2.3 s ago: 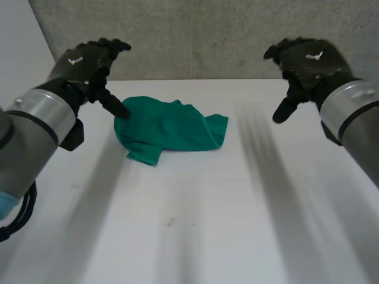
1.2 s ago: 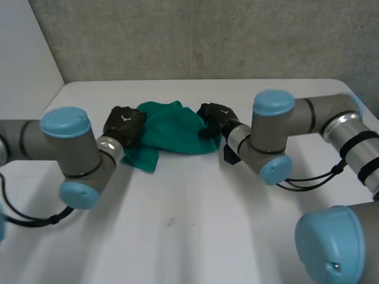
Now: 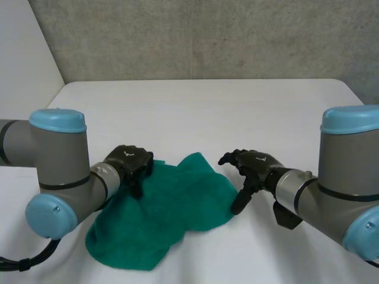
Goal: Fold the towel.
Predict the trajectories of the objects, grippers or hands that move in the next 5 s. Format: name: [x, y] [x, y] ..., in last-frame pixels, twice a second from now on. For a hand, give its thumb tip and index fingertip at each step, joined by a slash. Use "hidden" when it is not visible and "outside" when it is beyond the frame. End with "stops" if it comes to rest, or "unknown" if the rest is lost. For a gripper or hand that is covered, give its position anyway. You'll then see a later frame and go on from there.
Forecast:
green towel: [161, 209] [156, 158] [144, 105] [141, 132] [150, 148] [163, 163] [176, 177] [185, 184] [189, 179] [192, 114] [189, 128]
left robot hand: [138, 195]/[150, 172] [132, 124]/[139, 107] [110, 56]/[114, 34] [105, 66]/[108, 48] [107, 103]/[112, 82] [115, 161]/[122, 134] [122, 219]/[132, 187] [131, 234]/[142, 201] [140, 184]/[151, 159] [124, 114]/[131, 92] [107, 170]/[120, 131]
right robot hand: [235, 212]/[220, 163] [228, 159]/[222, 135] [216, 147]/[213, 113] [219, 183]/[211, 154] [236, 194]/[222, 157] [245, 180]/[233, 151] [255, 165]/[245, 144] [261, 155]/[251, 139] [262, 152]/[249, 136] [271, 111]/[257, 91] [270, 143]/[256, 124]

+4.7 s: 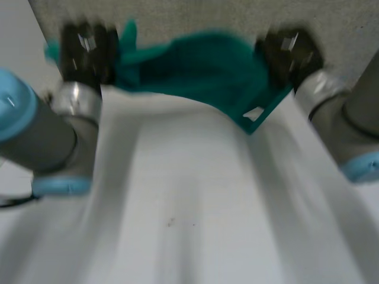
green towel: [192, 71] [187, 166] [187, 170] [187, 170] [187, 170] [187, 173] [188, 181] [192, 181] [196, 174] [200, 168] [201, 180]
left robot hand: [110, 80]/[115, 59] [105, 231]/[123, 179] [142, 199]/[170, 154] [144, 222]/[166, 182] [130, 203]/[144, 170] [98, 201]/[110, 174] [100, 207]/[115, 168] [107, 201]/[123, 156] [99, 188]/[113, 149] [90, 175]/[103, 142] [84, 182]/[92, 163]
right robot hand: [277, 85]/[262, 62] [265, 182]/[252, 164] [262, 195]/[247, 175] [262, 199]/[247, 179] [265, 196]/[249, 175] [282, 195]/[262, 175] [287, 201]/[268, 182] [293, 199]/[274, 180] [307, 189]/[286, 169] [322, 179]/[298, 159] [317, 189]/[291, 170]

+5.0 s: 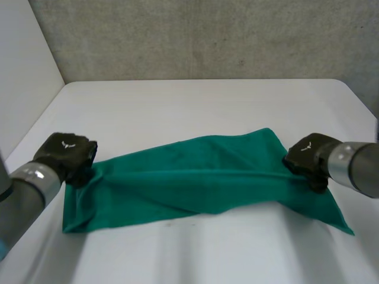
green towel: [201, 180] [213, 35] [208, 144] [208, 144] [208, 144] [208, 139] [208, 113] [209, 62] [210, 55] [210, 117] [210, 141]
left robot hand: [84, 182]/[92, 163] outside [103, 179]/[121, 149] [109, 189]/[125, 151] [111, 190]/[123, 154] [106, 176]/[114, 151] [102, 166]/[107, 148] outside outside [95, 153]/[101, 130] [91, 154]/[97, 132]
right robot hand: [317, 189]/[291, 170] outside [291, 176]/[277, 157] [292, 176]/[280, 157] [291, 178]/[279, 158] [292, 171]/[280, 151] [294, 163]/[283, 144] outside outside [288, 191]/[284, 162] [299, 186]/[295, 166]

